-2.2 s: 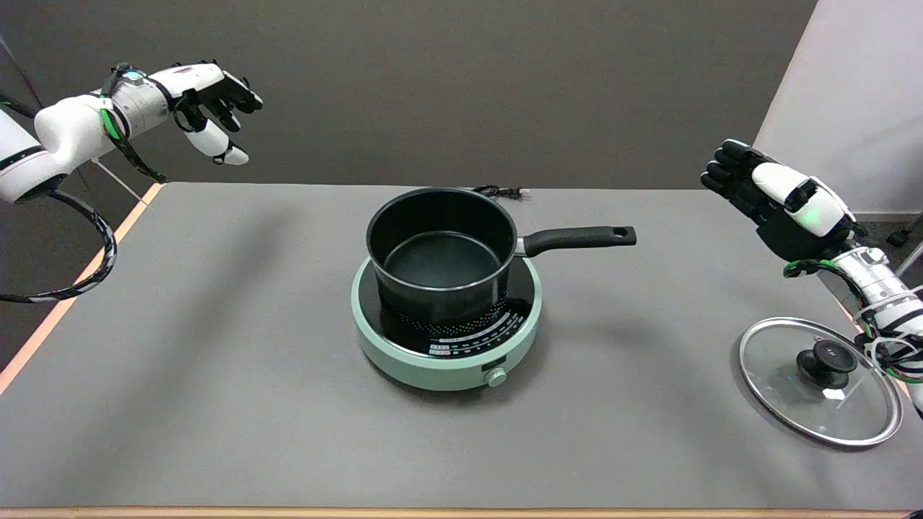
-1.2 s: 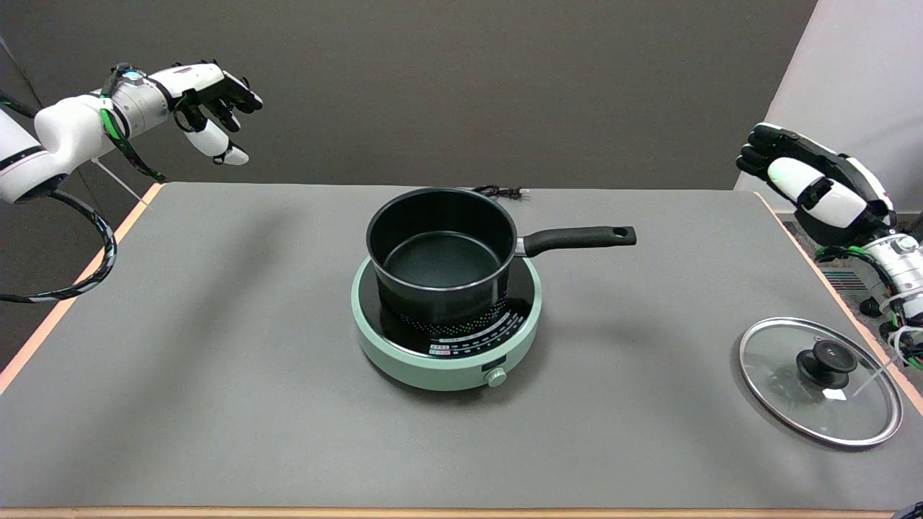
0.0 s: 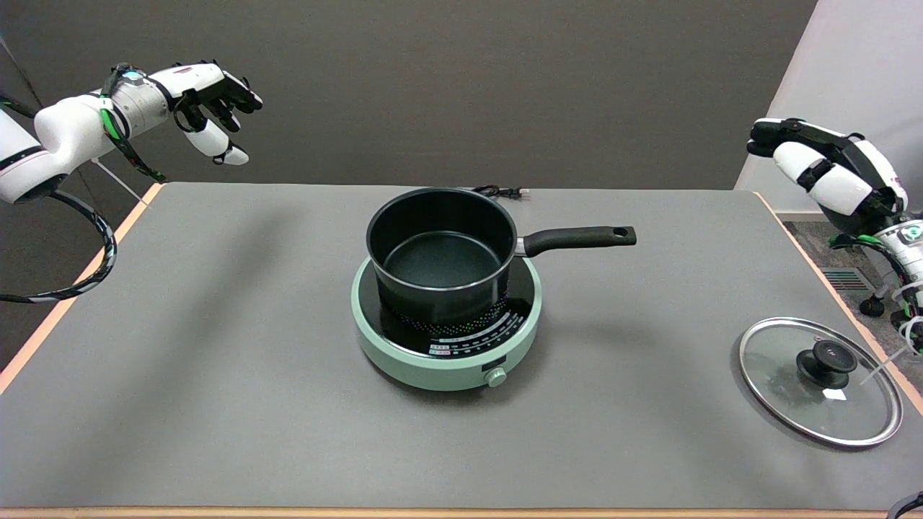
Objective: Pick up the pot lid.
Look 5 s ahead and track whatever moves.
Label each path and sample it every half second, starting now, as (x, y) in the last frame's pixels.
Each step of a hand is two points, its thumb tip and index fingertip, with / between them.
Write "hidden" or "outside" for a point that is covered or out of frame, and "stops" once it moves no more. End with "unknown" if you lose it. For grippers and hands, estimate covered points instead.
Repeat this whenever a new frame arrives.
right robot hand: (777, 150)/(753, 131) (776, 163)/(765, 138) (805, 196)/(802, 154) (817, 234)/(821, 168) (813, 280)/(812, 211) (840, 319)/(837, 249) (895, 360)/(883, 288) (901, 392)/(870, 310) (884, 398)/(861, 324) (864, 388)/(839, 320) (847, 380)/(820, 317)

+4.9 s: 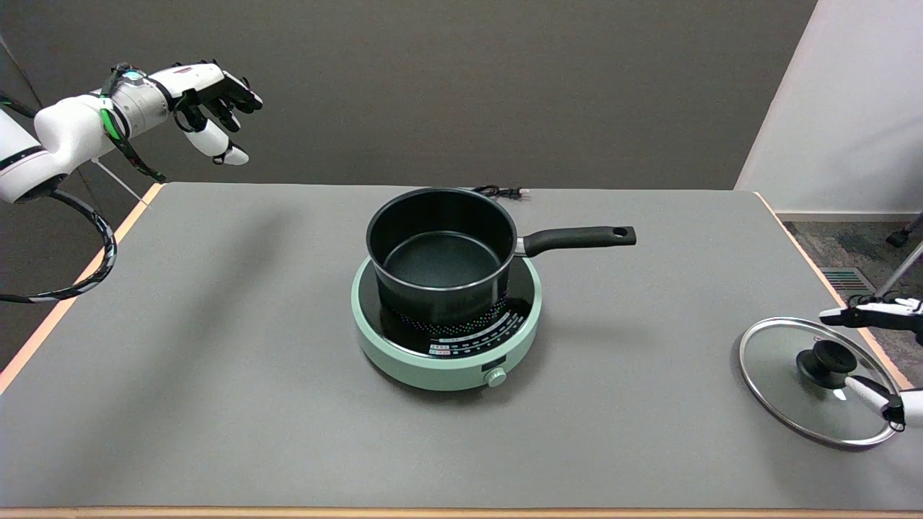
right robot hand: (848, 381)/(822, 317) (841, 378)/(814, 317) (836, 382)/(808, 323) (833, 385)/(804, 329) (831, 385)/(802, 333) (828, 383)/(799, 336) (824, 380)/(795, 336) (814, 376)/(797, 343) (805, 375)/(798, 341) stops

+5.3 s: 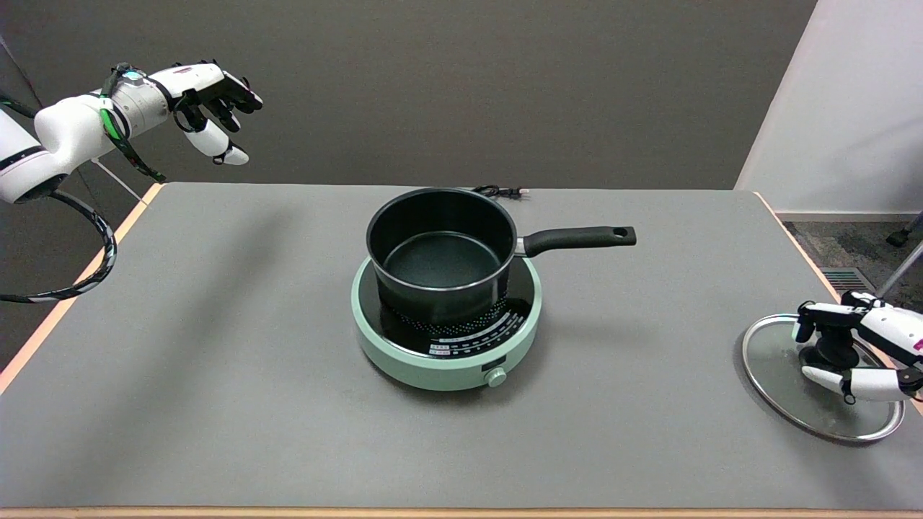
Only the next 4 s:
glass pot lid with black knob: (824, 378) (826, 376) (825, 375) (814, 356) (795, 325) (776, 293) (764, 267) (753, 247) (746, 222)
right robot hand: (805, 371)/(798, 337) (806, 369)/(807, 337) (805, 366)/(806, 336) (803, 359)/(798, 320) (790, 333)/(782, 292) (775, 305)/(765, 263) (764, 277)/(760, 239) (753, 256)/(749, 218) (746, 232)/(740, 195)

